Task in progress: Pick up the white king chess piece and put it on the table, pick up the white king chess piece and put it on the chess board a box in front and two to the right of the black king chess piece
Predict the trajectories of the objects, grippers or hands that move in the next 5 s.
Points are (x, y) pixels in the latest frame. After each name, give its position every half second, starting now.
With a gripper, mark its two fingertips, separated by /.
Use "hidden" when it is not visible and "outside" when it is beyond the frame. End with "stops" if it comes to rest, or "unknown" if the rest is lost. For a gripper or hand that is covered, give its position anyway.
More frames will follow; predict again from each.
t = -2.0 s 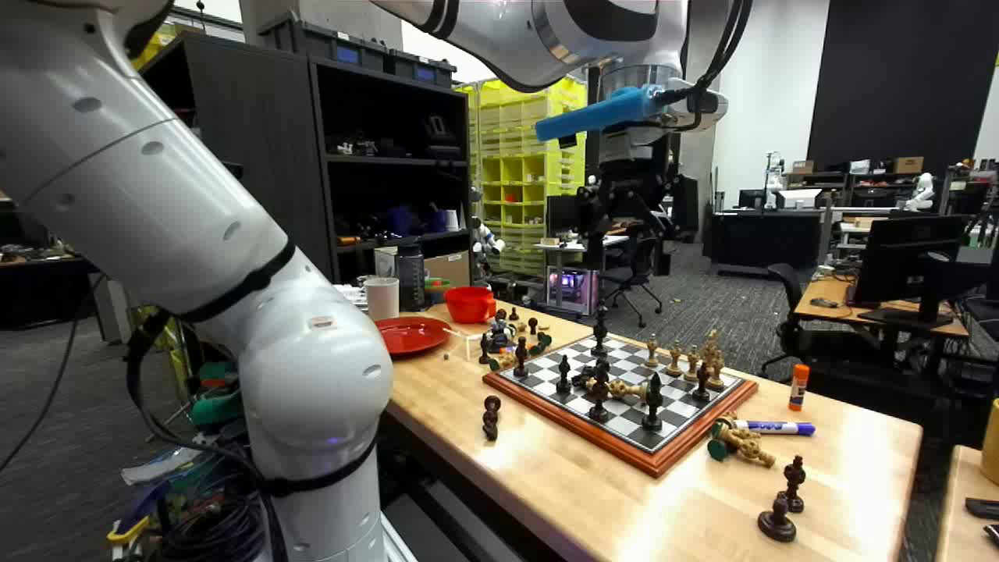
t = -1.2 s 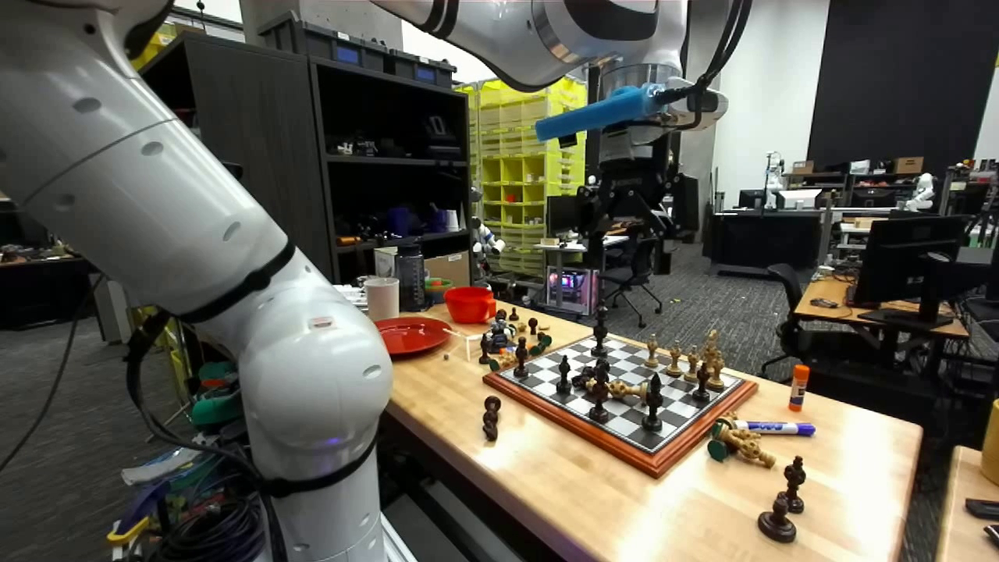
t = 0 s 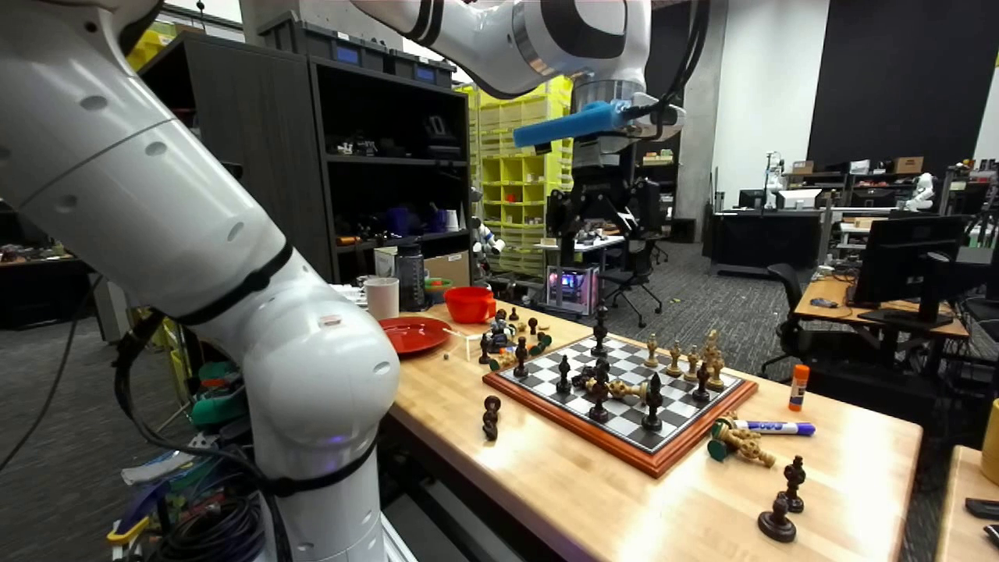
gripper: (627, 276)/(570, 271) (584, 272)/(536, 269) (599, 277)/(555, 270) (636, 302)/(596, 289) (659, 318)/(622, 300) (660, 317)/(623, 300) (667, 316)/(630, 299) (660, 312)/(624, 296) (644, 310)/(609, 295) (617, 315)/(585, 299) (601, 329)/(574, 310)

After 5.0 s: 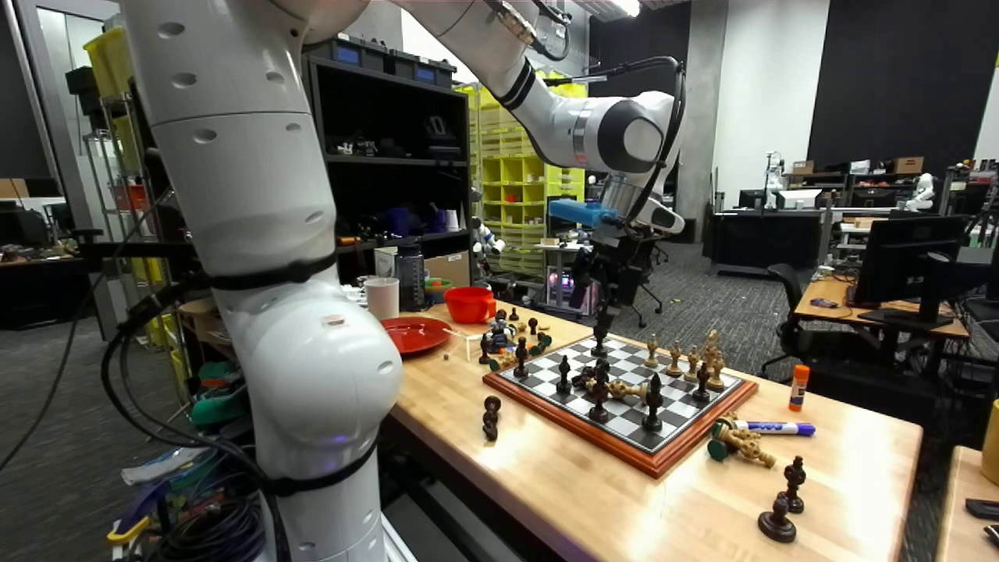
white king chess piece: (627, 390) (627, 390) (627, 390) (627, 390) (627, 390) (627, 390) (627, 390) (628, 390) (629, 389) (639, 363) (649, 338)
gripper: (601, 329)/(574, 310) (603, 343)/(578, 324) (616, 347)/(594, 327) (632, 347)/(612, 327) (631, 355)/(613, 335) (625, 382)/(612, 359) (625, 396)/(615, 372) (624, 407)/(615, 385) (625, 399)/(621, 390) (625, 391)/(620, 382) (639, 357)/(633, 349)

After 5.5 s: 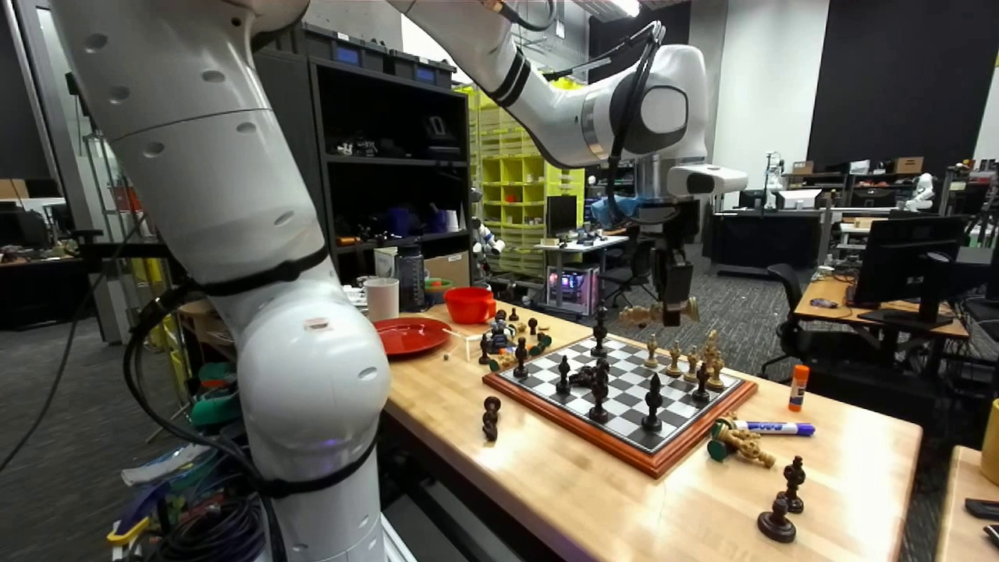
white king chess piece: (659, 314) (653, 363) (639, 430) (630, 472) (634, 484) (638, 489) stops
gripper: (670, 328)/(665, 321) (669, 368)/(667, 358) (640, 458)/(642, 444) (636, 492)/(639, 477) (637, 506)/(640, 490) (643, 510)/(647, 494) (641, 516)/(649, 484) (653, 479)/(658, 441) (673, 443)/(683, 409) (674, 440)/(689, 408) (676, 443)/(693, 411)

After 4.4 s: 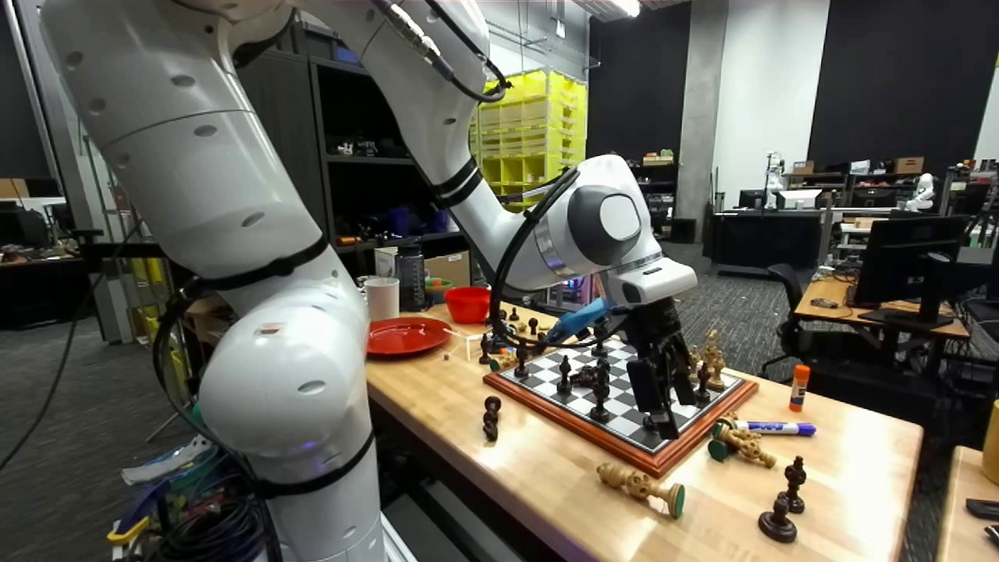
gripper: (674, 439)/(689, 407) (675, 441)/(692, 409) (665, 448)/(687, 421) (653, 442)/(677, 415) (643, 460)/(671, 432) (632, 473)/(662, 446) (624, 476)/(654, 450) (626, 481)/(659, 455) stops

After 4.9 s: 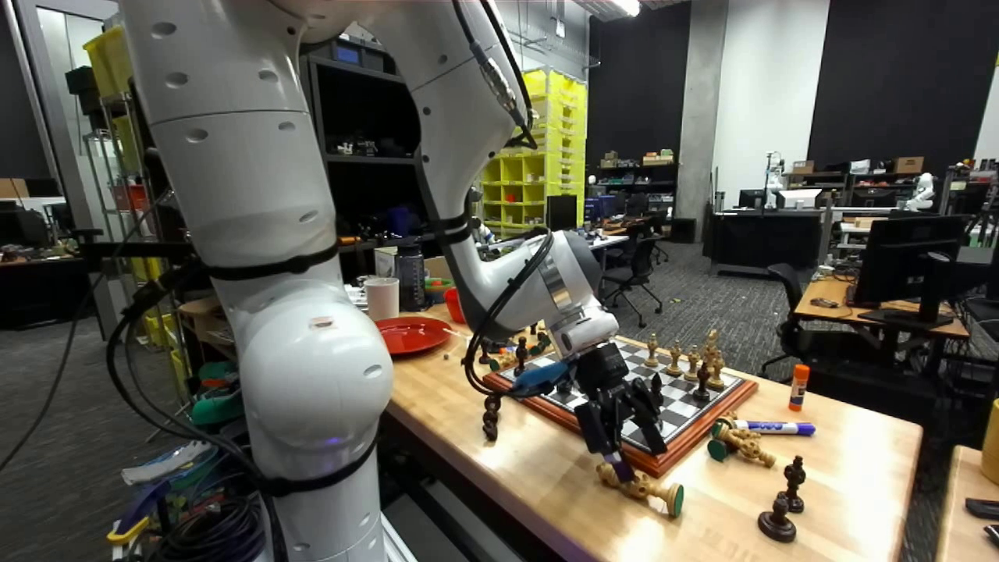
white king chess piece: (642, 489) (642, 489) (642, 489) (642, 490) (643, 486) (647, 460) (644, 388) (610, 308) (599, 313) (593, 315) (585, 293)
gripper: (632, 481)/(661, 455) (626, 486)/(660, 463) (618, 481)/(652, 458) (623, 487)/(645, 473) (625, 490)/(638, 482) (633, 470)/(644, 462) (636, 394)/(640, 385) (599, 311)/(597, 304) (575, 313)/(572, 306) (588, 317)/(583, 311) (583, 301)/(577, 295)

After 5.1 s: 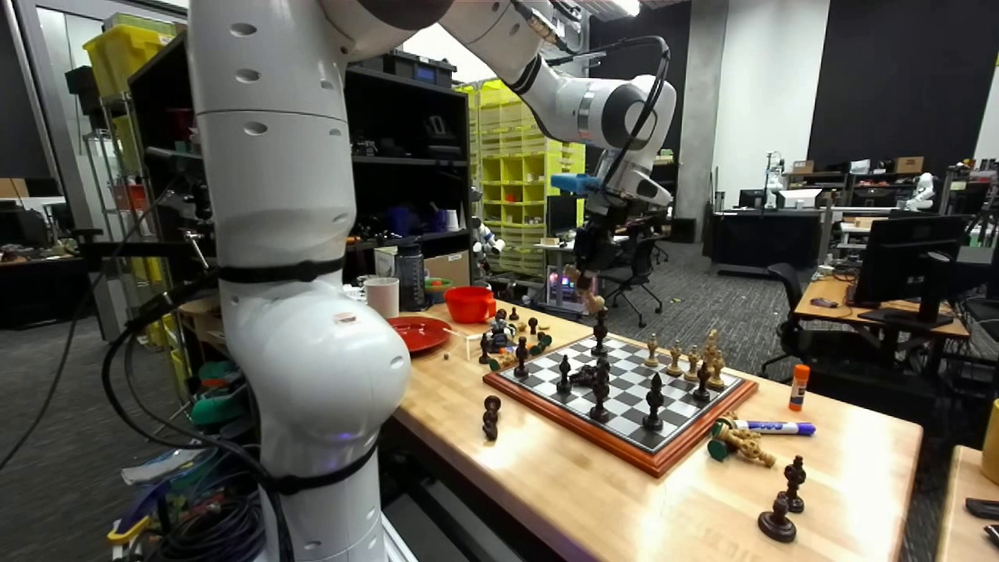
white king chess piece: (584, 289) (585, 271) (608, 276) (623, 281) (626, 285) (624, 292) (623, 309) (622, 319) (617, 328) (604, 333) (601, 335)
gripper: (580, 292)/(574, 287) (582, 267)/(574, 263) (607, 274)/(599, 270) (623, 279)/(615, 276) (624, 283)/(617, 280) (621, 291)/(614, 288) (622, 308)/(614, 304) (623, 317)/(615, 313) (616, 325)/(608, 321) (604, 329)/(596, 326) (598, 333)/(590, 329)

